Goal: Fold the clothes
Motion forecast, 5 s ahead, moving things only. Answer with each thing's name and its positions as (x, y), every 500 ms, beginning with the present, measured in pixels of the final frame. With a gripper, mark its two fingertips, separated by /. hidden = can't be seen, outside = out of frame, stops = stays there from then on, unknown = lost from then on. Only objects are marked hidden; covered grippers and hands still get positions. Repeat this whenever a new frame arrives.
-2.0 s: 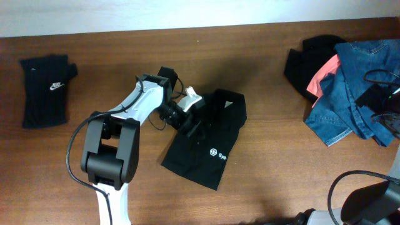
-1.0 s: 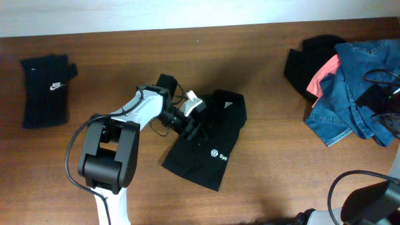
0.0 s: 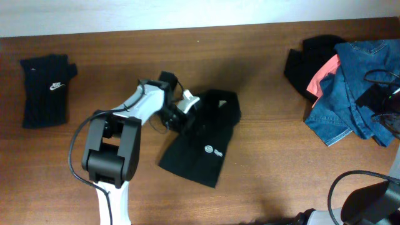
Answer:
folded black shirt with white Sydney logo: (202, 137) (174, 122) (145, 107) (105, 100) (68, 99) (41, 99) (39, 100) stops
robot's left gripper: (197, 133)/(199, 134) (172, 111)/(175, 112) (138, 103)/(141, 103) (97, 94)/(100, 94) (55, 96)/(59, 96) (27, 96)/(31, 96) (3, 96)/(37, 95) outside/(25, 86) (25, 82)/(25, 82) (40, 102)/(40, 102) (31, 97)/(41, 92)

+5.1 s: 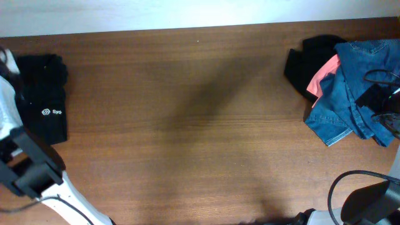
robot's left gripper: (23, 85)/(35, 79) (46, 44)/(46, 44) (82, 88)/(82, 88) (73, 94)/(73, 94) (60, 96)/(60, 96) (45, 102)/(46, 102) (37, 79)/(46, 77) (3, 58)/(33, 40) stops

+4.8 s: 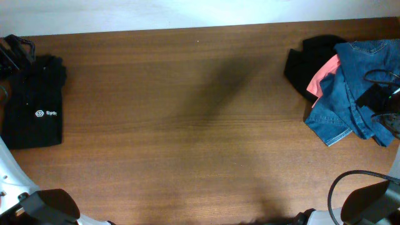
robot's right gripper: (363, 106)/(392, 130) (363, 106)/(392, 130) (363, 106)/(392, 130) (322, 90)/(358, 105) (291, 121)/(333, 119) (305, 137)/(347, 132) (303, 137)/(344, 132) (305, 160)/(345, 158) (300, 135)/(336, 135) (284, 129)/(316, 125) (275, 132)/(305, 129)

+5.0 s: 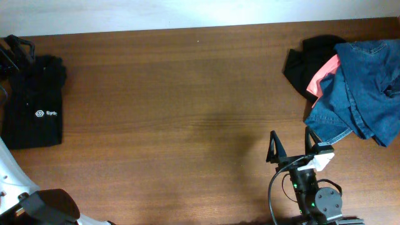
robot's left gripper: (3, 59)/(32, 40) (3, 59)/(32, 40) (3, 59)/(32, 40) (3, 58)/(33, 40) (65, 43)/(95, 33) (94, 31)/(129, 29) (70, 67)/(119, 71) (87, 139)/(130, 143) (108, 139)/(143, 143) (117, 127)/(150, 134) (124, 139)/(155, 145)

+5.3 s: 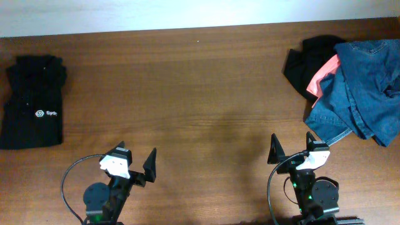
robot's left gripper: (124, 142)/(154, 149) (107, 146)/(139, 146) (101, 146)/(135, 145) (98, 145)/(133, 144) stops

